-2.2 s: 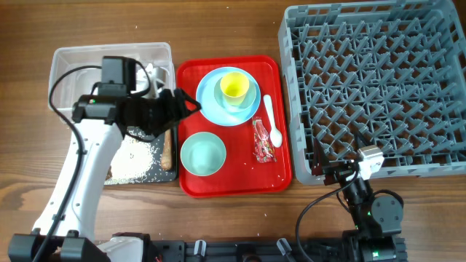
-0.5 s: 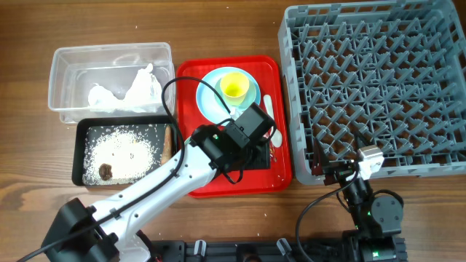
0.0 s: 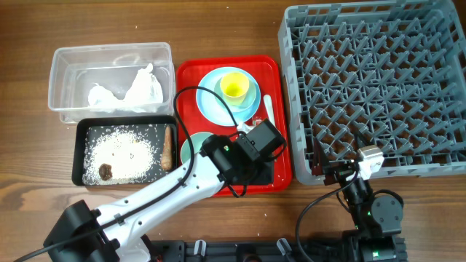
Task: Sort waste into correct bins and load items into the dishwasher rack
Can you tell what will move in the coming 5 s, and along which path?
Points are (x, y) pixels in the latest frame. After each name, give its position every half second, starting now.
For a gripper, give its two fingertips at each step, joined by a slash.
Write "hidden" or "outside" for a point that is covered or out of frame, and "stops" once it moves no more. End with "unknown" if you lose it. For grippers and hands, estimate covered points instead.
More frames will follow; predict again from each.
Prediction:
red candy wrapper: (263, 140) (263, 140) (263, 140) (263, 140) (263, 140) (263, 140) (263, 140) (264, 141) (246, 140) (198, 120) (149, 101)
robot's left gripper: (257, 174)/(266, 174) (249, 163)/(267, 159) (242, 140)/(265, 132) (244, 138)/(264, 133) (243, 140)/(264, 135) (252, 141)/(267, 138) (256, 142)/(264, 140) (259, 141)/(260, 141) (237, 134)/(237, 134) (142, 93)/(142, 93) (121, 98)/(134, 76)

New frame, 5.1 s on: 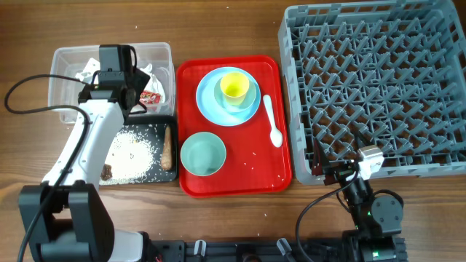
robot's left gripper: (121, 102)/(136, 78) (182, 131)/(184, 129) (234, 159)/(234, 159) (250, 152)/(255, 151) (246, 149)/(250, 148) (245, 152)/(252, 150) (244, 149)/(251, 147) (227, 121)/(236, 115) (216, 90)/(227, 82) (202, 95)/(207, 90) (152, 116)/(157, 111)
robot's right gripper: (316, 140)/(353, 131) (316, 140)/(353, 131) (316, 140)/(353, 131) (316, 140)/(353, 131) (316, 139)/(354, 130) (314, 141)/(348, 129) (307, 111)/(337, 103) (292, 110)/(319, 117) (291, 118)/(320, 119) (291, 117)/(321, 116) (248, 122)/(276, 110)

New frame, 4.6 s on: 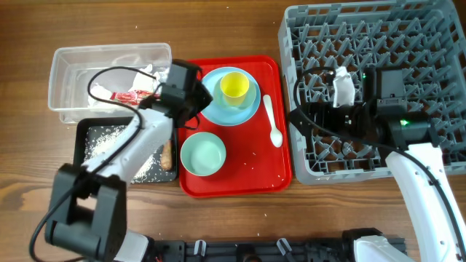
yellow cup: (234, 87) (234, 87) (234, 87) (234, 87) (234, 87) (232, 89) (224, 96) (230, 102) (238, 110) stops
light blue plate: (228, 96) (228, 96) (228, 96) (228, 96) (228, 96) (226, 99) (220, 111) (228, 117) (232, 124) stops
small light blue bowl: (235, 92) (235, 92) (235, 92) (235, 92) (235, 92) (233, 95) (226, 104) (233, 110) (237, 118) stops
mint green bowl: (203, 154) (203, 154) (203, 154) (203, 154) (203, 154) (203, 154) (202, 158) (201, 161) (200, 164) stops
robot's left gripper: (200, 99)/(204, 95) (144, 137)/(149, 133) (151, 173)/(155, 169) (169, 158)/(179, 148) (169, 162)/(179, 152) (169, 162)/(179, 153) (169, 165)/(179, 155) (169, 164)/(179, 155) (169, 161)/(179, 151) (174, 149)/(186, 138) (192, 135)/(206, 126)
robot's right gripper: (289, 116)/(318, 114) (245, 113)/(273, 104) (242, 118)/(264, 111) (245, 116)/(259, 114) (243, 122)/(248, 123) (246, 117)/(252, 119) (250, 120)/(250, 120) (260, 125)/(260, 125) (259, 128)/(274, 132) (259, 106)/(287, 108) (262, 115)/(295, 113)

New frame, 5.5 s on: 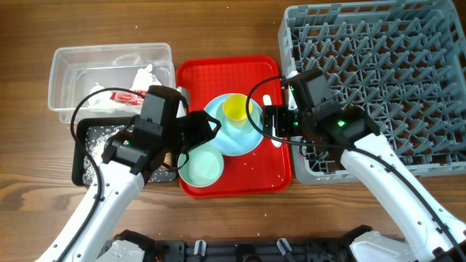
yellow cup: (237, 109) (237, 109) (237, 109) (237, 109) (237, 109) (237, 109) (238, 109) (239, 109) (240, 109) (241, 105) (240, 84)
robot's left gripper: (204, 132)/(218, 124) (202, 132)/(217, 123) (201, 125)/(216, 115) (204, 116)/(219, 107) (200, 112)/(216, 102) (204, 113)/(220, 103) (219, 113)/(235, 104) (217, 111)/(227, 106) (224, 111)/(228, 109) (226, 109)/(226, 109) (221, 91)/(221, 91)
robot's right gripper: (262, 118)/(297, 115) (261, 117)/(297, 115) (261, 117)/(297, 114) (259, 116)/(294, 113) (258, 115)/(293, 113) (258, 113)/(293, 111) (275, 111)/(314, 111) (278, 110)/(317, 110) (278, 110)/(317, 110) (278, 110)/(317, 110) (266, 109)/(303, 103)

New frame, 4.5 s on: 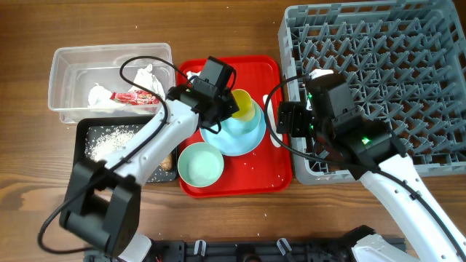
yellow cup: (241, 105) (240, 84) (245, 92) (249, 96) (249, 96) (249, 96) (249, 94) (248, 92) (274, 92) (299, 92) (325, 92)
robot's left gripper: (226, 109)/(226, 109) (221, 91)/(221, 91) (231, 92)/(231, 92) (232, 93)/(232, 93) (232, 91)/(232, 91) (232, 90)/(232, 90) (232, 88)/(232, 88) (232, 88)/(232, 88) (222, 81)/(226, 81) (189, 95)/(199, 90) (206, 108)/(216, 105)
robot's right gripper: (278, 110)/(317, 110) (266, 109)/(303, 103) (265, 119)/(279, 93) (268, 127)/(265, 93) (265, 106)/(267, 82) (265, 108)/(266, 89) (253, 114)/(255, 96) (253, 108)/(255, 94) (253, 101)/(262, 91) (289, 94)/(311, 95) (315, 107)/(340, 111)

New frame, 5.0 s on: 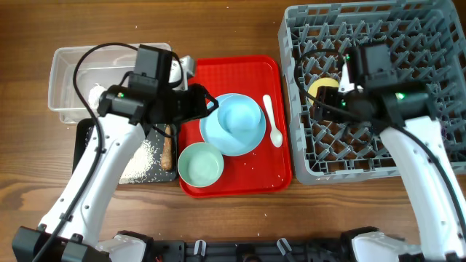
yellow cup: (325, 92) (325, 103) (325, 113) (320, 117) stops
robot's left gripper: (206, 108)/(216, 105) (201, 111)/(213, 107) (201, 111)/(213, 108) (201, 111)/(212, 108) (199, 114)/(211, 111) (196, 115)/(208, 111) (196, 112)/(210, 108) (192, 115)/(206, 108) (190, 117)/(204, 111) (183, 121)/(194, 116) (181, 125)/(192, 121)
robot's right gripper: (315, 107)/(340, 111) (313, 115)/(338, 118) (313, 115)/(338, 118) (308, 115)/(341, 118) (280, 92)/(313, 91) (276, 93)/(308, 92) (276, 93)/(308, 92) (276, 93)/(308, 92) (283, 65)/(318, 61) (278, 69)/(311, 75) (279, 93)/(282, 93)

